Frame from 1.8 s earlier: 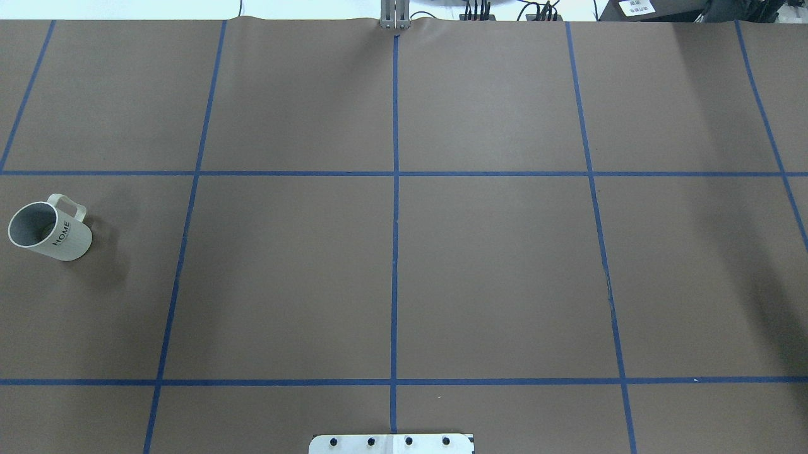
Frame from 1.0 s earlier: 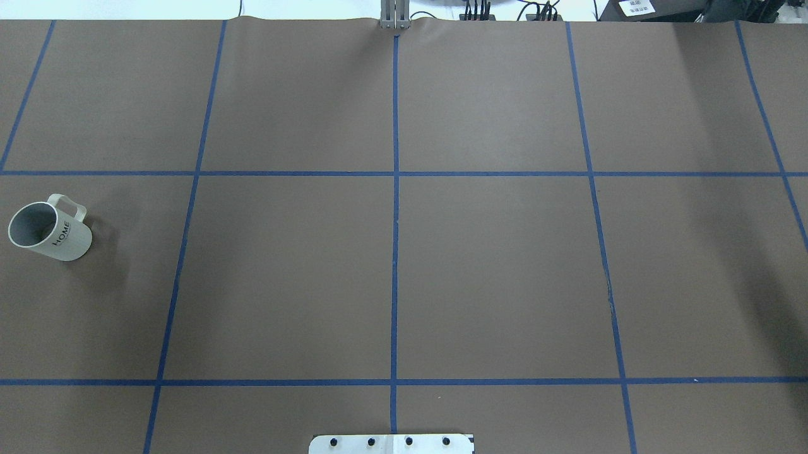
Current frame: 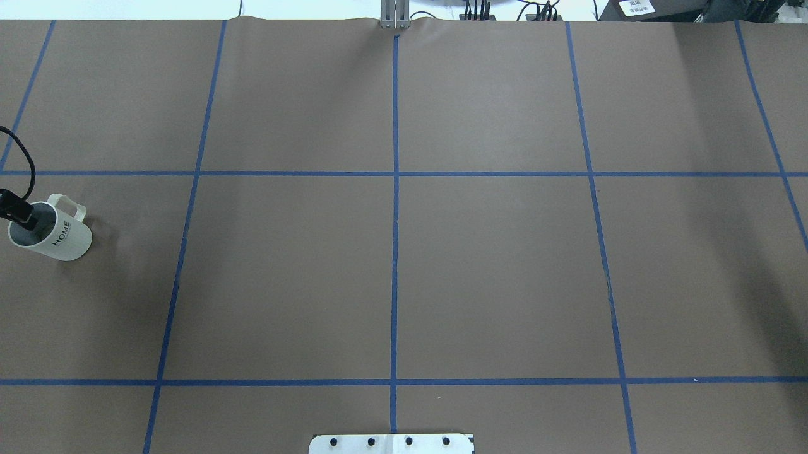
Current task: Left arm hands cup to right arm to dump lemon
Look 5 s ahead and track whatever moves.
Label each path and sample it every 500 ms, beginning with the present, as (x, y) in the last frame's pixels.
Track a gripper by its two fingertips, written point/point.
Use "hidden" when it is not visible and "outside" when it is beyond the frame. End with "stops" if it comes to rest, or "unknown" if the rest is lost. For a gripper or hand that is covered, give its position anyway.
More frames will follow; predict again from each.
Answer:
white mug: (52, 230) (49, 231) (87, 201) (141, 172) (238, 159) (328, 154) (374, 154) (391, 170) (409, 186) (423, 198) (432, 204)
robot's left gripper: outside/(32, 226) (20, 222)/(39, 225) (61, 216)/(63, 216) (112, 178)/(114, 177) (218, 171)/(220, 170) (309, 167)/(311, 166) (354, 162)/(357, 160) (374, 171)/(376, 169) (390, 196)/(392, 194) (402, 212)/(404, 210) (410, 218)/(412, 216)
robot's right gripper: outside outside outside (762, 184)/(803, 181) (635, 185)/(670, 178) (516, 192)/(554, 177) (416, 238)/(463, 219) (394, 245)/(445, 227) (396, 234)/(449, 218) (403, 225)/(455, 210) (406, 224)/(457, 209)

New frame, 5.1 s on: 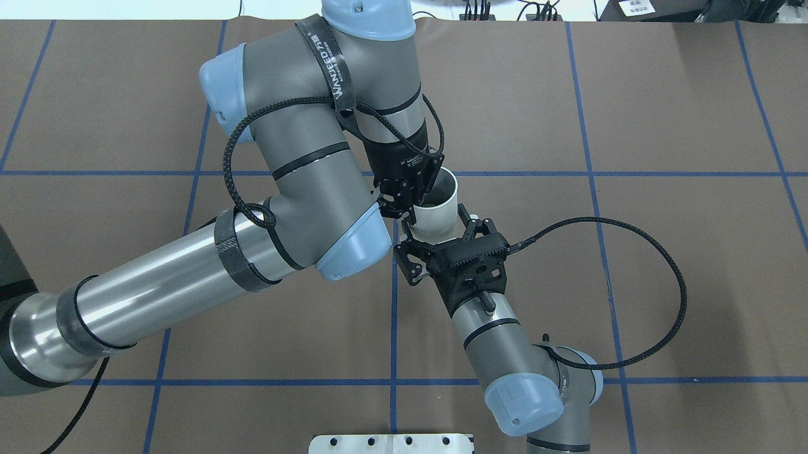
white mug: (434, 206) (439, 209) (440, 212) (463, 205) (528, 190) (660, 166) (771, 155) hidden hidden hidden hidden
yellow lemon: hidden hidden (439, 218) (460, 213) (472, 211) hidden hidden hidden hidden hidden hidden
robot's left gripper: (412, 220)/(414, 218) (418, 223)/(420, 222) (417, 225)/(430, 214) (399, 199)/(446, 157) (384, 178)/(432, 133) (379, 177)/(426, 132) (377, 179)/(424, 135) stops
robot's right gripper: (406, 223)/(458, 208) (407, 222)/(459, 207) (410, 220)/(456, 206) (414, 217)/(459, 204) (499, 201)/(542, 194) (633, 161)/(674, 161) (773, 157)/(807, 168) outside outside outside outside

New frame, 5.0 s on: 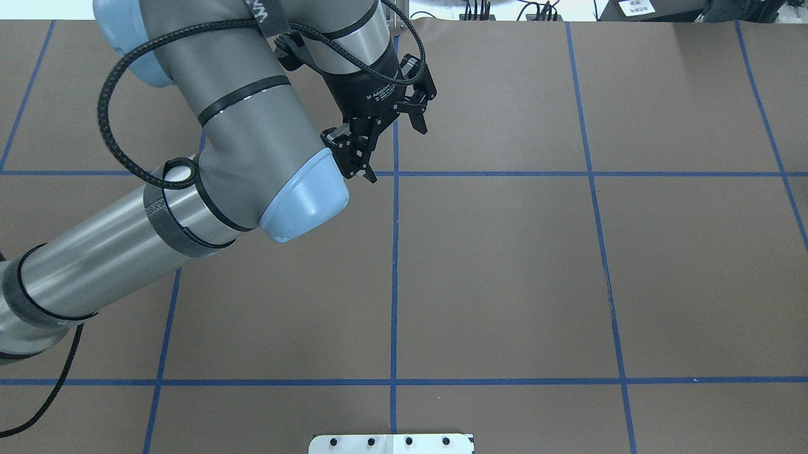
white mug: hidden hidden hidden hidden hidden (717, 78) (615, 102) (510, 151) (471, 174) (459, 176) (452, 173)
robot's left gripper: (373, 176)/(419, 132) (372, 173)/(419, 129) (372, 172)/(418, 129) (371, 171)/(417, 128) (370, 170)/(416, 127) (367, 161)/(413, 118) (366, 149)/(413, 107) (380, 128)/(426, 85) (408, 119)/(455, 80) (411, 148)/(455, 116) (415, 170)/(454, 142)
robot's right gripper: outside outside outside outside outside (771, 55)/(745, 100) (555, 88)/(577, 117) (470, 154)/(514, 161) (447, 180)/(493, 182) (434, 179)/(481, 181) (422, 174)/(469, 176)

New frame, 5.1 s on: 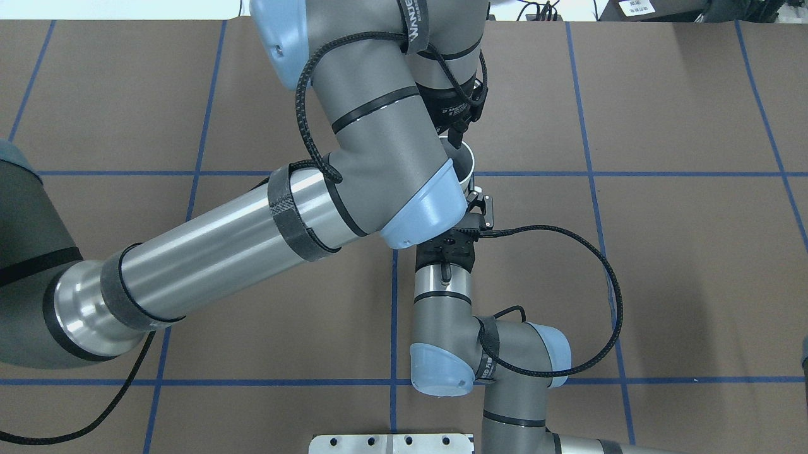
white mug: (451, 173) (451, 171) (455, 170) (455, 169) (458, 168) (458, 168) (460, 167) (462, 165) (420, 168) (319, 187) (191, 197)
robot's left gripper: (415, 171)/(453, 145) (420, 179)/(451, 157) (424, 179)/(448, 163) (426, 178)/(445, 165) (424, 179)/(442, 166) (426, 177)/(438, 168) (433, 173)/(435, 171) (438, 170)/(440, 168) (418, 160)/(420, 158) (280, 197)/(282, 196) (154, 204)/(157, 204)
robot's right gripper: (421, 174)/(469, 176) (421, 168)/(469, 171) (422, 166)/(471, 169) (424, 165)/(472, 168) (424, 163)/(473, 167) (425, 162)/(474, 166) (426, 166)/(476, 169) (431, 183)/(483, 186) (446, 192)/(496, 194) (468, 171)/(517, 173) (513, 159)/(561, 155)

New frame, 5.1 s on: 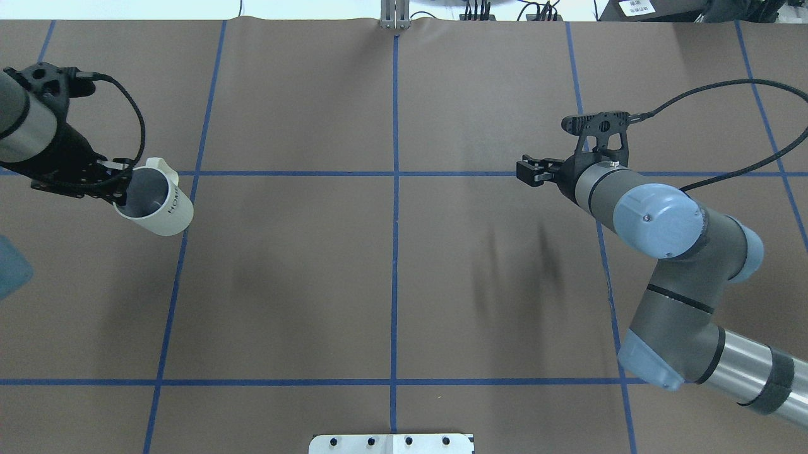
white mug: (155, 199) (110, 217) (77, 231) (69, 240) (64, 246) stops
robot's left gripper: (119, 201)/(121, 201) (50, 215)/(52, 215) (44, 230)/(47, 229) (35, 233)/(43, 233) outside/(35, 205) outside outside outside outside outside outside
robot's right gripper: (526, 161)/(573, 156) (557, 171)/(605, 164) (561, 168)/(609, 162) (562, 168)/(610, 161) (596, 160)/(645, 155) (725, 153)/(776, 145) outside outside outside outside outside

